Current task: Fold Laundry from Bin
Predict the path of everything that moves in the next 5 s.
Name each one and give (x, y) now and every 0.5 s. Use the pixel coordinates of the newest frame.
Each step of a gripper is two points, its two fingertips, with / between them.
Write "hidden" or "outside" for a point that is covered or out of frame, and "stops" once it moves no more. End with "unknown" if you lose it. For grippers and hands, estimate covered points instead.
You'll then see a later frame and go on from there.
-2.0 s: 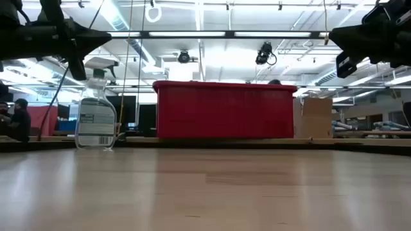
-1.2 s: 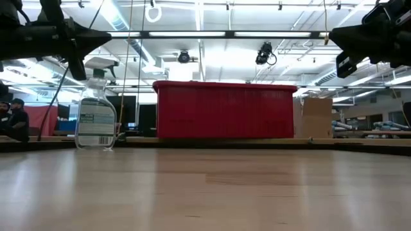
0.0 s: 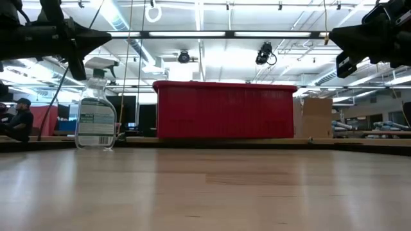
robot's left gripper: (112, 37)/(112, 36) (112, 37)/(112, 36) (112, 37)/(112, 36) (112, 37)/(112, 36) (112, 37)/(112, 36) (112, 37)/(112, 36) (111, 37)/(111, 37) (103, 33)/(103, 32) (116, 40)/(116, 39) (129, 58)/(133, 44) (162, 60)/(168, 50)
robot's right gripper: (331, 34)/(328, 37) (331, 34)/(328, 37) (331, 34)/(328, 37) (334, 18)/(330, 21) (311, 59)/(311, 63) (302, 72)/(303, 76) (268, 52)/(271, 60) (244, 61)/(253, 71) (249, 59)/(258, 67) (263, 57)/(272, 64) (270, 43)/(277, 49)

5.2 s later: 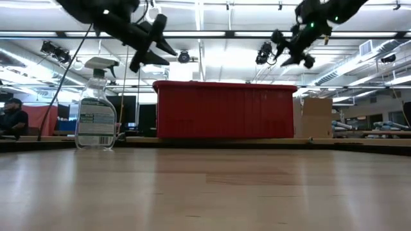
dark gray pants: hidden hidden hidden hidden hidden hidden (226, 72) (235, 64) (279, 96) (308, 120) (314, 121)
robot's left gripper: (171, 64)/(177, 55) (181, 67)/(187, 60) (181, 80)/(188, 73) (180, 80)/(188, 73) (180, 80)/(187, 73) (163, 74)/(171, 68) (160, 59)/(167, 52) (156, 42)/(160, 36) (150, 51)/(153, 44) (144, 53)/(147, 44) (168, 57)/(172, 44)
robot's right gripper: (271, 61)/(278, 67) (261, 76)/(268, 79) (252, 88)/(258, 91) (248, 104)/(255, 106) (244, 111)/(249, 113) (239, 95)/(239, 95) (228, 34)/(228, 34) (230, 20)/(230, 20) (264, 52)/(265, 53) (315, 81)/(330, 76) (328, 75)/(356, 88)

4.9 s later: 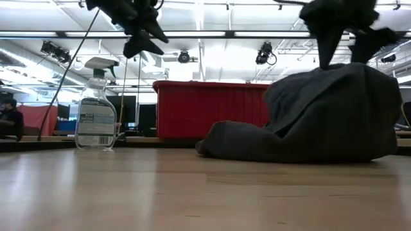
dark gray pants: (313, 119) (317, 128) (302, 117) (253, 91) (256, 98) (286, 122) (286, 128) stops
robot's left gripper: (164, 54)/(169, 42) (161, 84)/(170, 72) (158, 65)/(165, 53) (162, 56)/(166, 42) (151, 34)/(153, 20) (179, 80)/(182, 68) (203, 118)/(206, 105) (185, 134)/(175, 138) (193, 136)/(184, 145) (201, 139)/(192, 147) (206, 143)/(199, 149)
robot's right gripper: (325, 71)/(353, 81) (314, 113)/(334, 129) (269, 77)/(270, 80) (228, 11)/(228, 13) (297, 24)/(296, 26) (314, 90)/(314, 91) (313, 98)/(314, 99) (326, 102)/(326, 102) (312, 98)/(313, 98) (314, 99)/(315, 100) (315, 100)/(316, 100)

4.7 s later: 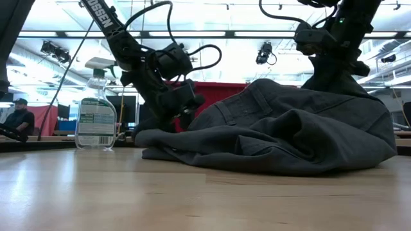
dark gray pants: (286, 128) (287, 130) (250, 112) (252, 90) (253, 68) (240, 64) (232, 96) (250, 124) (257, 136) (258, 150) (238, 152)
robot's left gripper: (201, 145)/(190, 153) (199, 143)/(198, 144) (156, 70)/(156, 70) (123, 30)/(124, 29) outside outside (157, 20)/(157, 19) (134, 60)/(140, 50) (111, 79)/(119, 62) (87, 120)/(82, 113) (68, 155)/(61, 148)
robot's right gripper: (315, 100)/(316, 100) (318, 101)/(319, 102) (287, 66)/(288, 67) outside outside outside (319, 65)/(320, 66) (375, 104)/(376, 111) (369, 97)/(375, 105) outside outside

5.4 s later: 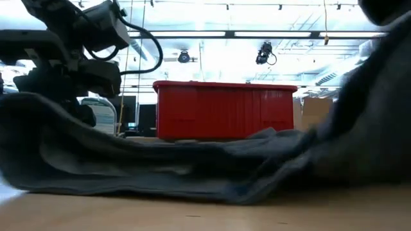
dark gray pants: (222, 154) (219, 164) (231, 164) (228, 172) (228, 172) (227, 171) (218, 167) (205, 165) (250, 164) (186, 151) (196, 165)
robot's left gripper: (55, 148)/(44, 137) (94, 134)/(87, 121) (115, 164)/(116, 160) (134, 132)/(138, 127) (112, 94)/(116, 80) (28, 97)/(25, 84) outside (6, 74)/(4, 62) (74, 78)/(75, 69) (42, 83)/(36, 75) (80, 89)/(79, 79)
robot's right gripper: outside (380, 71)/(401, 85) (346, 167)/(358, 173) (280, 99)/(285, 115) (276, 124)/(278, 128) (288, 152)/(296, 157) (208, 141)/(218, 149) (241, 152)/(248, 153) (297, 151)/(304, 151) (205, 97)/(213, 109) (299, 149)/(304, 149)

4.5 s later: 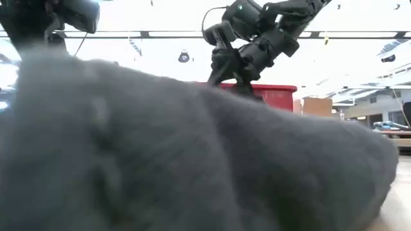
dark gray pants: (186, 151) (196, 165) (198, 171) (193, 168) (193, 168) (193, 168) (199, 126) (205, 83) (169, 105) (133, 127) (132, 106)
robot's left gripper: (42, 83)/(36, 75) (80, 89)/(79, 79) (82, 160)/(76, 164) (116, 116)/(115, 113) outside outside outside outside outside (10, 88)/(11, 88) (45, 63)/(46, 62)
robot's right gripper: (205, 97)/(213, 109) (299, 149)/(304, 149) outside (313, 96)/(309, 109) outside/(397, 123) outside outside outside (257, 54)/(256, 54) (222, 124)/(222, 124) (222, 78)/(222, 79)

